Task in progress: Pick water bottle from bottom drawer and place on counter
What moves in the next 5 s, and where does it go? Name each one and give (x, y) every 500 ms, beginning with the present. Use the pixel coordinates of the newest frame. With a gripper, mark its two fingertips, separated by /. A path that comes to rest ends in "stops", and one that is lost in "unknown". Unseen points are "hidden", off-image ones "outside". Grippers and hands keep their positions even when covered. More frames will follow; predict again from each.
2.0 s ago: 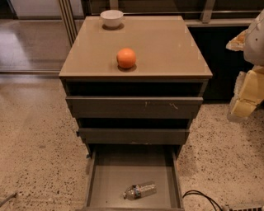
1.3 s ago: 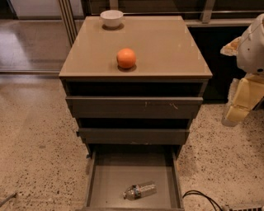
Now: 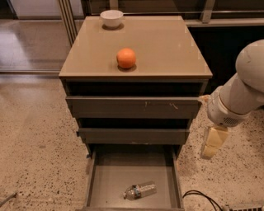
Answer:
robot gripper: (205, 157)/(199, 99) (205, 164)/(205, 107) (196, 169)/(198, 114) (180, 177)/(185, 125) (160, 189)/(169, 137) (156, 192)/(168, 143) (157, 191)/(167, 142) (156, 190)/(160, 145) (157, 190)/(158, 145) (155, 194)/(157, 152) (154, 199)/(156, 159)

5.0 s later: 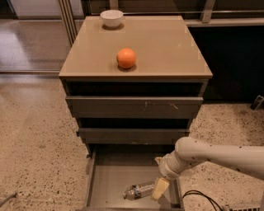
robot gripper: (154, 199)/(156, 159) (152, 200)/(156, 162) (150, 201)/(153, 164) (150, 202)/(153, 166) (149, 202)/(153, 167) (148, 202)/(152, 168) (147, 203)/(151, 170) (148, 204)/(153, 172) (147, 204)/(153, 173) (144, 203)/(151, 173) (143, 202)/(151, 173)

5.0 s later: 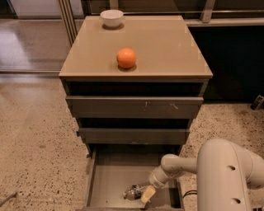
clear plastic water bottle: (140, 191) (140, 191) (140, 191) (140, 191) (139, 191) (139, 191) (139, 192) (137, 194) (137, 194) (136, 194) (134, 191)
robot gripper: (143, 202)/(151, 173) (141, 202)/(149, 173) (140, 203)/(148, 174) (138, 204)/(147, 176) (137, 205)/(145, 177) (136, 205)/(144, 179) (136, 204)/(143, 182) (137, 200)/(140, 187) (137, 200)/(140, 188) (136, 200)/(139, 188) (135, 197)/(138, 186)

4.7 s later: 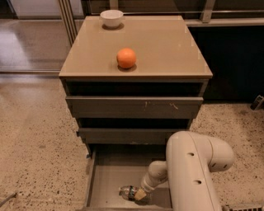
clear plastic water bottle: (136, 194) (133, 190) (130, 185) (126, 174) (123, 160) (120, 150) (123, 143) (130, 132) (142, 116) (151, 104) (156, 102)
robot gripper: (136, 199)/(139, 188) (134, 196)/(137, 185) (132, 192)/(135, 180) (128, 181)/(131, 168) (125, 166)/(127, 154) (121, 156)/(124, 143) (125, 149)/(127, 137) (132, 137)/(134, 125) (143, 121)/(146, 110) (152, 110)/(155, 98) (157, 109)/(160, 96)

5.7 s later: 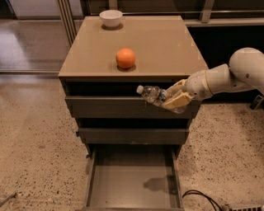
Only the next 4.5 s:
clear plastic water bottle: (163, 99) (166, 84) (170, 73) (168, 69) (172, 54) (172, 42) (170, 42) (159, 51) (156, 54) (156, 54)
robot gripper: (164, 106)/(167, 93) (167, 91)/(170, 77) (172, 80)/(174, 66) (170, 76)/(173, 62) (174, 62)/(176, 46) (174, 50)/(176, 34) (172, 51)/(174, 35) (163, 58)/(165, 44) (160, 61)/(161, 46) (160, 60)/(161, 46)

